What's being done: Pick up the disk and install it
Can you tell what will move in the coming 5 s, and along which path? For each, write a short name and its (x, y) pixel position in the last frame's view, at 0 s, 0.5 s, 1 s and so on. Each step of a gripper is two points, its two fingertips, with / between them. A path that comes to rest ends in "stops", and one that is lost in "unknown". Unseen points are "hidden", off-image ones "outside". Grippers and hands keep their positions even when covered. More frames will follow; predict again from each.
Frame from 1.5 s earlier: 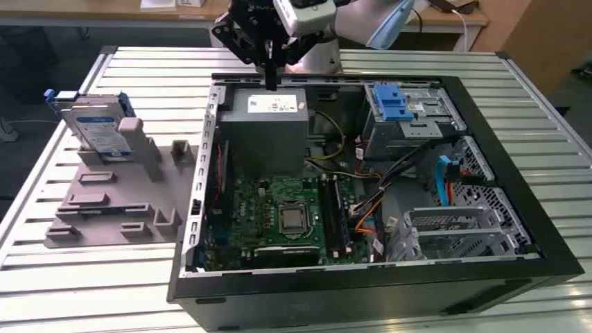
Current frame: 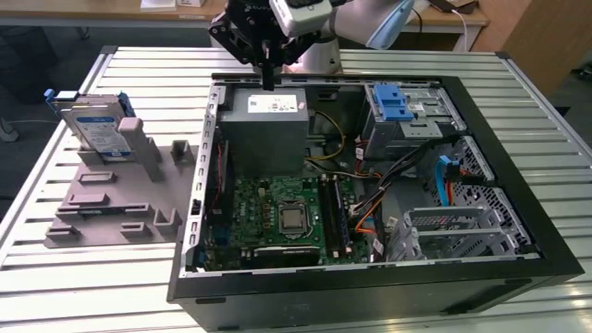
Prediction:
gripper: (273, 89)/(273, 89) (269, 89)/(268, 89) (266, 87)/(266, 87) (266, 87)/(266, 87) (266, 87)/(266, 87) (263, 87)/(262, 87) (258, 87)/(257, 87) (253, 86)/(253, 86) (249, 86)/(249, 86) stops

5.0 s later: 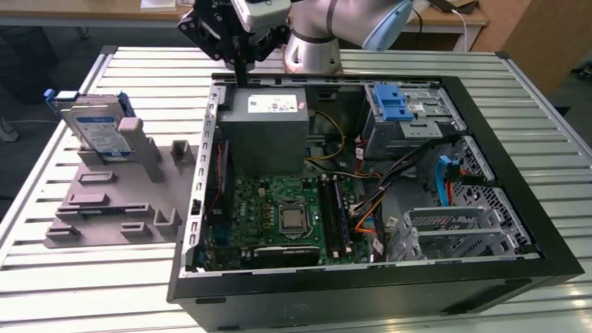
gripper: (247, 86)/(246, 86) (245, 86)/(244, 86) (242, 86)/(242, 86) (240, 86)/(239, 86) (239, 86)/(239, 86) (238, 86)/(238, 86) (236, 86)/(235, 86) (234, 86)/(234, 86) (232, 86)/(232, 86) stops

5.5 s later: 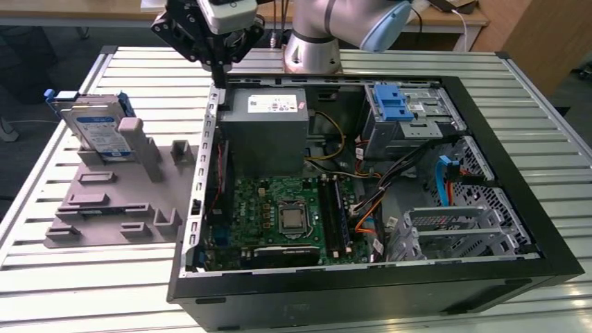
gripper: (226, 87)/(226, 87) (223, 87)/(223, 87) (220, 88)/(220, 88) (218, 88)/(217, 88) (215, 88)/(214, 88) (212, 88)/(212, 88) (210, 88)/(209, 88) (207, 89)/(207, 89) (205, 89)/(205, 89) stops

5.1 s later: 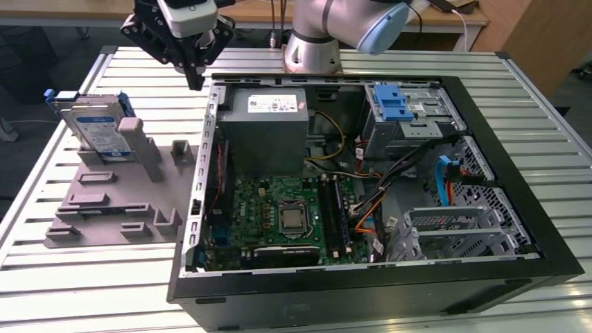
gripper: (201, 89)/(201, 89) (199, 90)/(199, 90) (197, 90)/(197, 90) (195, 91)/(195, 91) (193, 91)/(193, 91) (191, 91)/(191, 91) (184, 93)/(184, 93) (182, 93)/(181, 93) (180, 93)/(179, 93) stops

